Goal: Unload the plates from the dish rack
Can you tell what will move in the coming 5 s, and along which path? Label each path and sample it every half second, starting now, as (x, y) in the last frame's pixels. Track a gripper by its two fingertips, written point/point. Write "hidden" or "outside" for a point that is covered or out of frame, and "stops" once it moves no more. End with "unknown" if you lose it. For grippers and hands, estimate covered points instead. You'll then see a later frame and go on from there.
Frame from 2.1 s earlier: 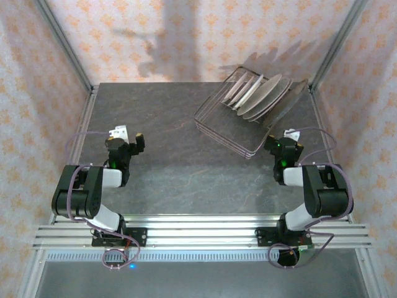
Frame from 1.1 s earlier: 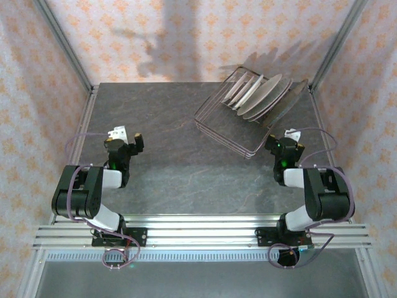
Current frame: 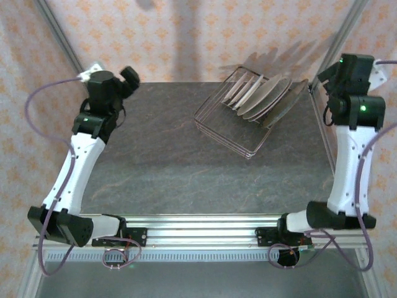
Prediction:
speckled beige plate: (285, 103) (285, 103) (285, 103) (285, 103) (285, 103) (285, 103) (283, 103) (282, 102) (283, 102) (291, 102) (301, 99)
robot's left gripper: (108, 88)/(127, 72) (165, 103)/(186, 97) (168, 102)/(189, 101) (165, 99)/(185, 100) (166, 101)/(186, 101) (166, 99)/(186, 100) (167, 99)/(186, 100) stops
robot's right gripper: (334, 75)/(352, 100) (300, 93)/(319, 106) (295, 95)/(308, 102) (295, 92)/(304, 97) (295, 94)/(301, 97) (295, 96)/(299, 98) (297, 96)/(299, 97) (297, 95)/(298, 96) (298, 95)/(299, 96) (305, 93)/(306, 94) (314, 95)/(315, 96)

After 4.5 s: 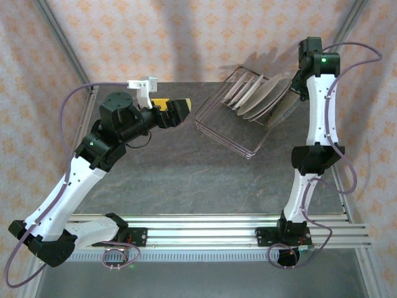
speckled beige plate: (291, 102) (301, 99) (311, 96) (321, 94) (297, 73) (253, 67) (241, 63) (231, 60) (214, 65) (177, 73) (148, 84)
robot's left gripper: (169, 100)/(188, 101) (170, 99)/(188, 99) (179, 101)/(196, 98) (191, 102)/(206, 96) (210, 101)/(219, 90) (219, 97)/(225, 85) (211, 84)/(212, 78) (208, 81)/(208, 80) (194, 83)/(194, 82) (158, 92)/(158, 90) (132, 105)/(132, 104)
robot's right gripper: (305, 93)/(306, 94) (314, 95)/(316, 96) (329, 94)/(330, 95) (345, 95)/(347, 97) (324, 78)/(326, 80) (279, 71)/(280, 72) (266, 68)/(267, 70) (256, 68)/(257, 70) (245, 61)/(250, 71) (228, 64)/(239, 76) (195, 107)/(213, 106)

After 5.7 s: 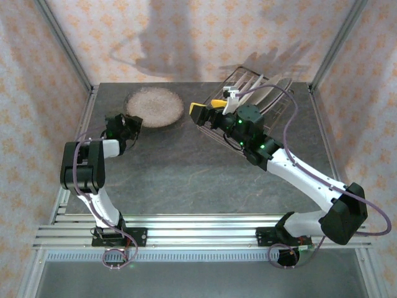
robot's left gripper: (141, 119)/(141, 119) (144, 120)/(144, 119) (145, 122)/(146, 119) (145, 125)/(148, 117) (143, 129)/(148, 119) (135, 130)/(144, 117) (157, 102)/(170, 92) (187, 99)/(201, 95) (187, 96)/(201, 92) stops
robot's right gripper: (193, 105)/(212, 102) (193, 105)/(212, 102) (193, 105)/(212, 103) (196, 103)/(217, 102) (199, 102)/(220, 102) (216, 90)/(239, 94) (289, 82)/(302, 93) (288, 89)/(296, 97) (286, 89)/(292, 94) stops

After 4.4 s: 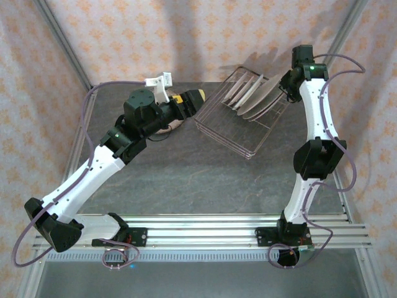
colorful floral plate: (270, 101) (270, 101) (271, 100) (272, 100) (273, 99) (278, 101) (283, 103) (288, 106) (289, 107) (291, 107) (294, 106)
robot's left gripper: (187, 96)/(202, 92) (188, 95)/(202, 91) (188, 95)/(202, 91) (188, 95)/(202, 91) (191, 95)/(205, 90) (201, 98)/(215, 92) (214, 99)/(226, 92) (246, 126)/(251, 109) (265, 132)/(265, 117) (266, 124)/(266, 119) (266, 116)/(265, 114)
robot's right gripper: (286, 90)/(290, 94) (286, 91)/(290, 94) (285, 91)/(288, 94) (286, 91)/(286, 91) (290, 89)/(290, 89) (295, 91)/(295, 91) (306, 96)/(306, 96) (314, 98)/(314, 98) (314, 101)/(314, 101) (315, 107)/(315, 107) (319, 111)/(319, 111)

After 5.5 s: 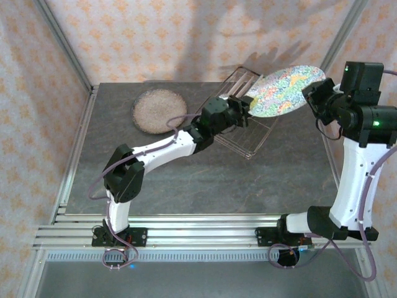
colorful floral plate: (285, 91) (255, 67) (202, 80) (155, 94) (155, 99) (155, 105) (155, 109) (157, 109) stops
robot's left gripper: (256, 100)/(256, 99) (227, 74)/(227, 73) (164, 76)/(164, 75) (132, 105)/(133, 104) (130, 116)/(131, 115) (134, 113)/(134, 113) (137, 114)/(137, 113) (139, 113)/(139, 112) (139, 114)/(140, 110) (138, 118)/(141, 110) (138, 117)/(143, 108)
robot's right gripper: (307, 92)/(311, 99) (279, 64)/(288, 81) (226, 72)/(238, 81) (210, 96)/(223, 96) (205, 104)/(222, 99) stops

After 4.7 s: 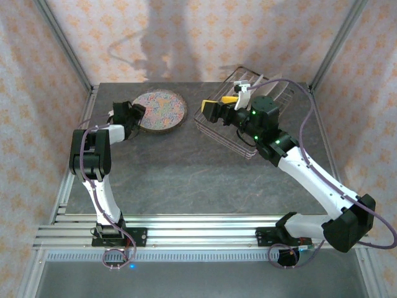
robot's left gripper: (138, 118)/(142, 109) (139, 119)/(144, 110) (138, 121)/(143, 111) (136, 123)/(142, 113) (130, 126)/(137, 116) (141, 82)/(149, 71) (207, 98)/(222, 96) (213, 100)/(230, 102) stops
robot's right gripper: (204, 102)/(222, 99) (204, 102)/(222, 99) (205, 103)/(223, 100) (205, 103)/(223, 100) (220, 92)/(241, 94) (287, 77)/(305, 89) (285, 89)/(295, 98) (278, 90)/(284, 95) (279, 91)/(281, 92) (281, 93)/(282, 93) (284, 91)/(284, 91)

